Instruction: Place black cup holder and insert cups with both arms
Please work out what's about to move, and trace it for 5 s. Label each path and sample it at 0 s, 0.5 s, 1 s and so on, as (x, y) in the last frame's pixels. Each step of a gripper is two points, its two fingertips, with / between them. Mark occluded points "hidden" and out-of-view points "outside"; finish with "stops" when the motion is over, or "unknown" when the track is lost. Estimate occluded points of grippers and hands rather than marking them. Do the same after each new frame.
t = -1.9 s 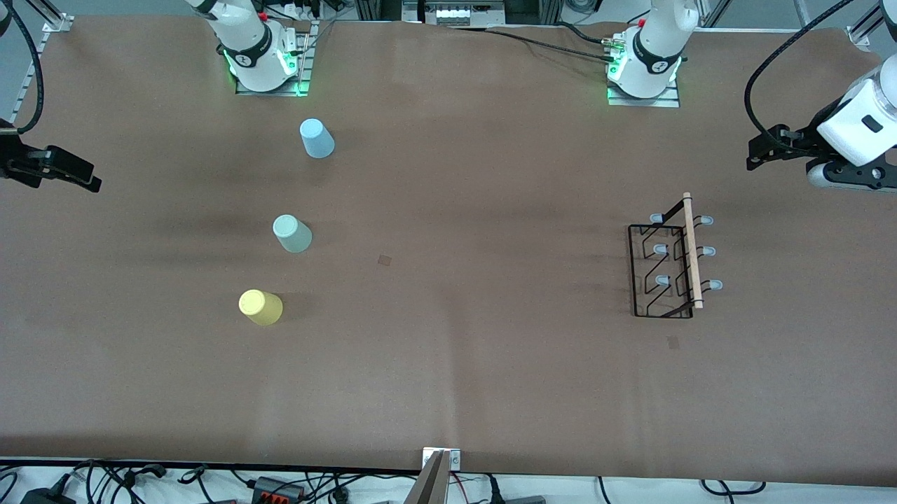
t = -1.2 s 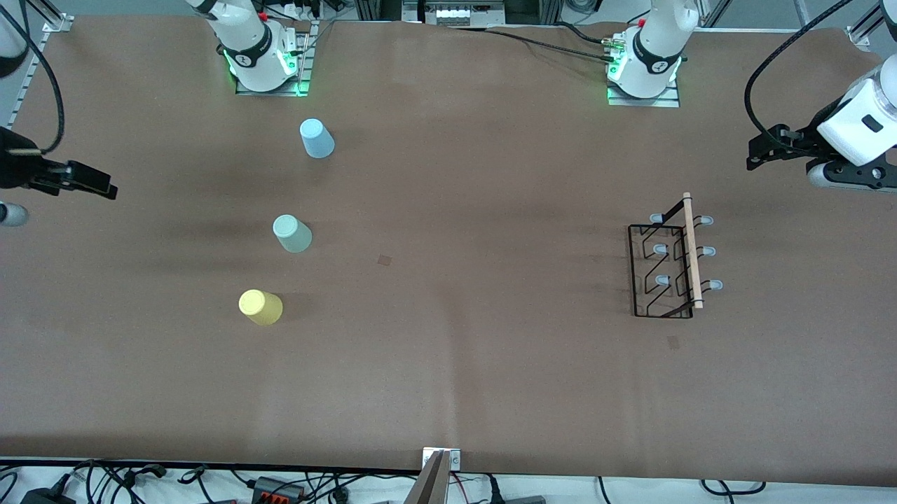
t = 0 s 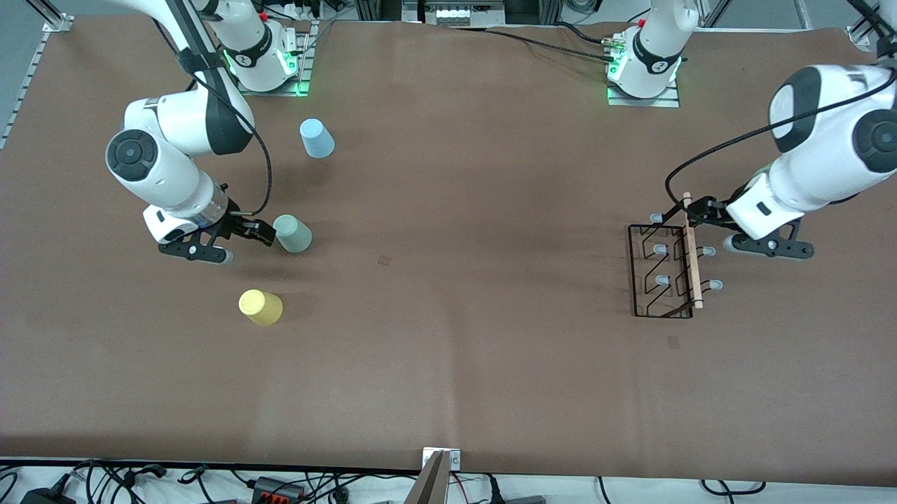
black wire cup holder with wooden handle: (671, 262) (671, 262) (671, 262) (668, 261) (634, 248) (525, 230) (467, 221) (454, 213) (440, 214) stops
pale green cup: (292, 234) (292, 234) (292, 234) (292, 234) (292, 234) (292, 234) (292, 234) (292, 234) (272, 234) (260, 223) (347, 174)
robot's left gripper: (691, 223)/(736, 229) (670, 241)/(712, 247) (675, 244)/(698, 247) (683, 244)/(690, 245) (654, 232)/(662, 234) (529, 206)/(537, 206) (458, 199)/(465, 199) (445, 193)/(452, 193) (431, 192)/(441, 193) (450, 190)/(489, 190) (556, 208)/(608, 205)
robot's right gripper: (230, 236)/(269, 243) (249, 233)/(287, 241) (260, 235)/(296, 243) (265, 230)/(300, 237) (268, 224)/(303, 232) (271, 224)/(306, 232) (270, 227)/(305, 235) (275, 231)/(300, 237) (256, 230)/(281, 235) (234, 221)/(260, 227) (324, 164)/(348, 176)

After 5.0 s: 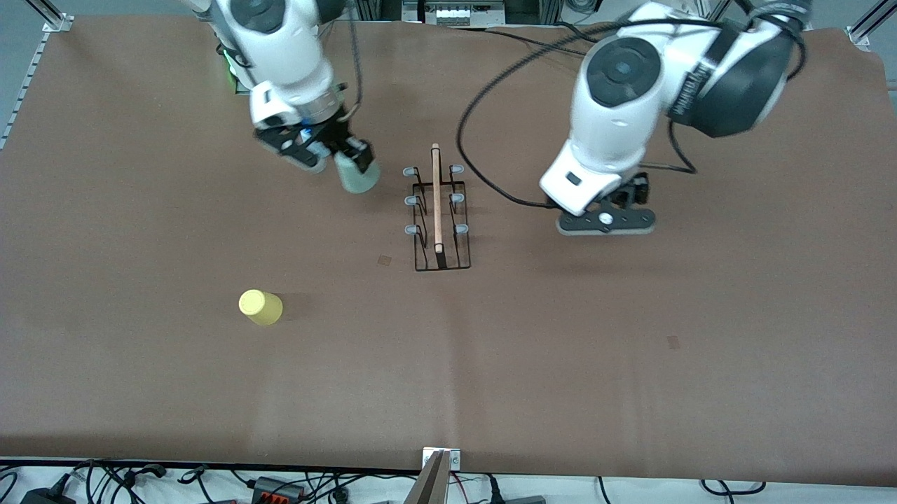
pale green cup: (356, 169) (406, 161) (407, 170) (411, 180) stops
yellow cup: (261, 307) (261, 307) (261, 307) (261, 307) (261, 307) (261, 307) (261, 307) (261, 307) (260, 302) (333, 253) (401, 221)
robot's left gripper: (563, 210)/(616, 208) (627, 210)/(678, 218) (707, 200)/(755, 203) (737, 192)/(786, 197) (743, 185)/(797, 191) (733, 177)/(787, 185) (738, 166)/(792, 174) (737, 164)/(791, 171) stops
robot's right gripper: (335, 158)/(359, 171) (393, 147)/(416, 161) (391, 158)/(413, 172) (359, 169)/(395, 187) (213, 243)/(255, 248) (220, 289)/(260, 288) (232, 308)/(270, 306) (235, 308)/(272, 306) (239, 302)/(267, 299) (313, 245)/(342, 253) (390, 207)/(416, 219)

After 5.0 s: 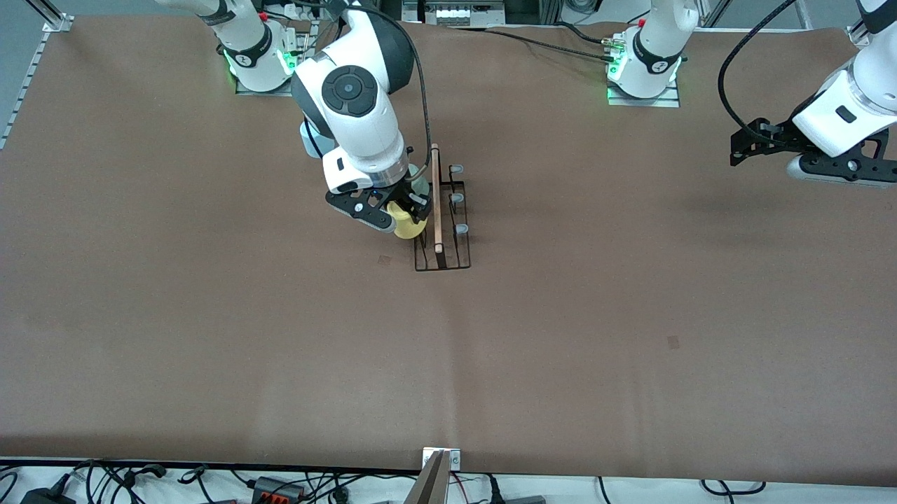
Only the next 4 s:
yellow cup: (406, 218) (414, 231) stops
robot's right gripper: (390, 208)/(416, 220) (396, 220)/(423, 232) (313, 222)/(353, 240) (63, 204)/(115, 210) (34, 190)/(96, 194) (48, 196)/(104, 200) (46, 178)/(102, 183) (29, 186)/(86, 192) (26, 186)/(83, 191)

